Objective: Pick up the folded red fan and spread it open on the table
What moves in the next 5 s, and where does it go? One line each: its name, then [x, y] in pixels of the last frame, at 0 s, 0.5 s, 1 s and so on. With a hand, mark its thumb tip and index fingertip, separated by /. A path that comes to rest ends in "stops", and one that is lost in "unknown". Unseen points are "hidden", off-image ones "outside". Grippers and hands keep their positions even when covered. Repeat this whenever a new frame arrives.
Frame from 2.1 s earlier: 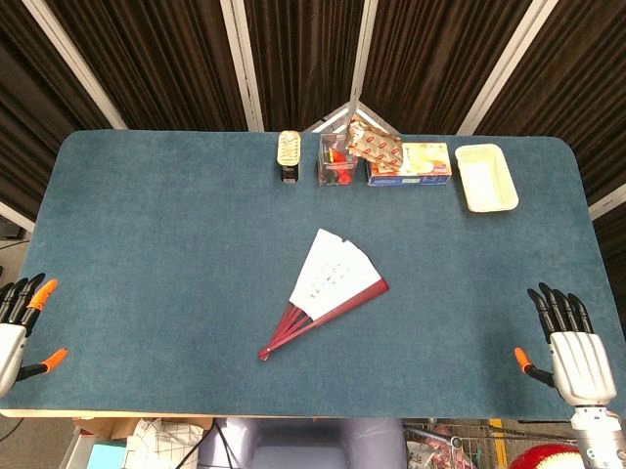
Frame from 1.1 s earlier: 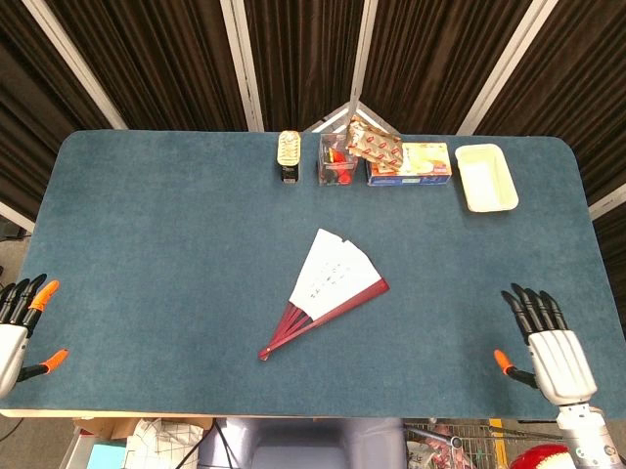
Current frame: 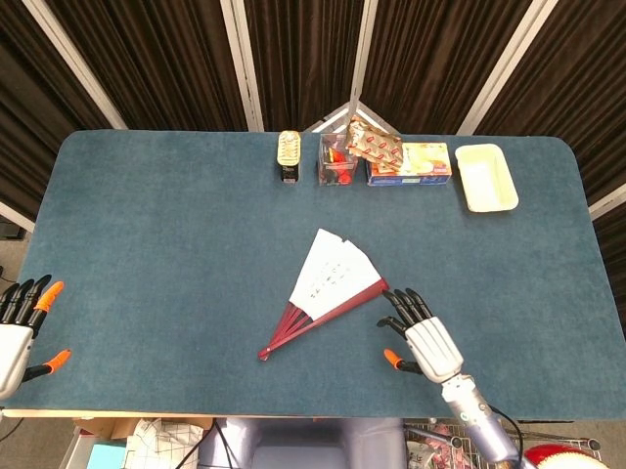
red and white folding fan: [329, 285] [329, 285] [329, 285] [329, 285] [329, 285] [329, 286] [330, 292] [330, 281] [324, 267] [314, 252] [298, 246]
left hand: [69, 351]/[63, 282] [71, 350]/[64, 282] [71, 349]/[64, 281] [70, 348]/[63, 280] [69, 348]/[62, 279] [69, 347]/[62, 278] [69, 347]/[62, 278] [69, 348]/[61, 279] [69, 347]/[61, 278] [76, 334]/[67, 265] [131, 277]/[137, 207]
right hand: [385, 351]/[378, 324] [364, 348]/[355, 318] [343, 347]/[332, 310] [325, 344]/[317, 315] [309, 345]/[306, 319] [305, 343]/[301, 322] [305, 345]/[303, 334] [310, 322]/[309, 312] [313, 286]/[316, 277] [302, 265]/[306, 255] [286, 258]/[290, 249]

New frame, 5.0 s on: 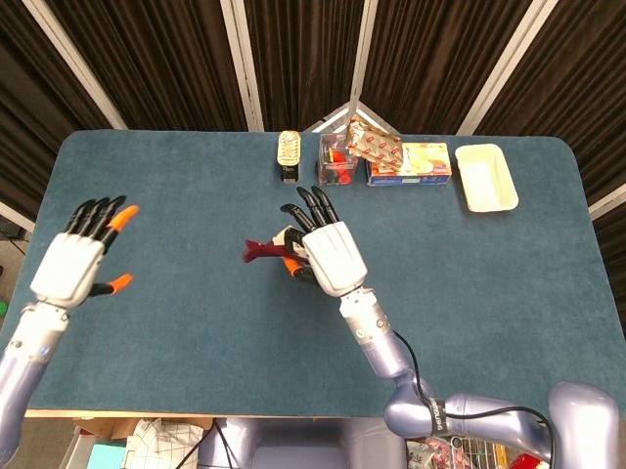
red and white folding fan: [298, 246] [296, 244] [291, 248] [281, 253] [277, 253] [275, 253] [277, 247] [294, 235] [315, 234] [326, 237] [329, 244]
left hand: [131, 277]/[137, 207] [192, 254]/[214, 201] [232, 246]/[253, 206] [247, 248]/[265, 215] [251, 247]/[261, 232] [241, 244]/[245, 236] [219, 234]/[223, 227] [199, 226]/[201, 218] [197, 227]/[198, 220] [204, 233]/[205, 226] [209, 239]/[210, 232]
right hand: [286, 258]/[290, 249] [281, 253]/[286, 244] [276, 259]/[281, 249] [269, 264]/[273, 255] [265, 264]/[269, 255] [272, 264]/[275, 255] [291, 258]/[293, 248] [326, 251]/[328, 242] [352, 254]/[355, 244] [363, 261]/[366, 251] [369, 270]/[372, 260]

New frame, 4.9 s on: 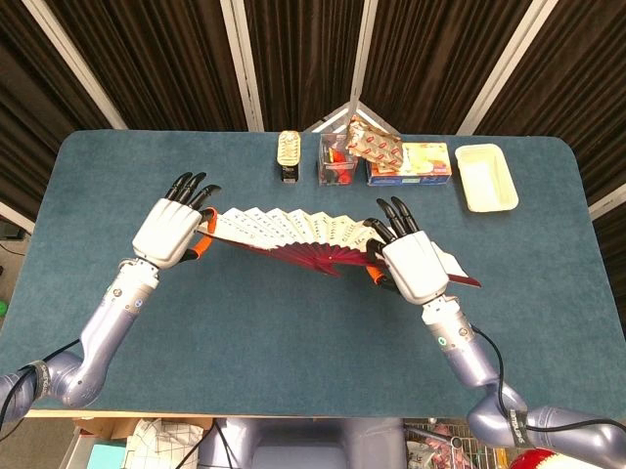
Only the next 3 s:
red and white folding fan: [330, 242] [328, 249] [325, 256] [338, 274] [348, 281] [345, 289] [345, 289]
left hand: [209, 237]/[210, 231] [209, 243]/[210, 237] [205, 250]/[206, 243] [199, 263]/[207, 240] [191, 271]/[210, 227] [175, 275]/[192, 225] [154, 289]/[168, 229]
right hand: [369, 268]/[372, 258] [371, 278]/[374, 269] [376, 293]/[378, 284] [377, 318]/[374, 306] [383, 346]/[349, 300] [412, 349]/[371, 304] [437, 349]/[400, 298]

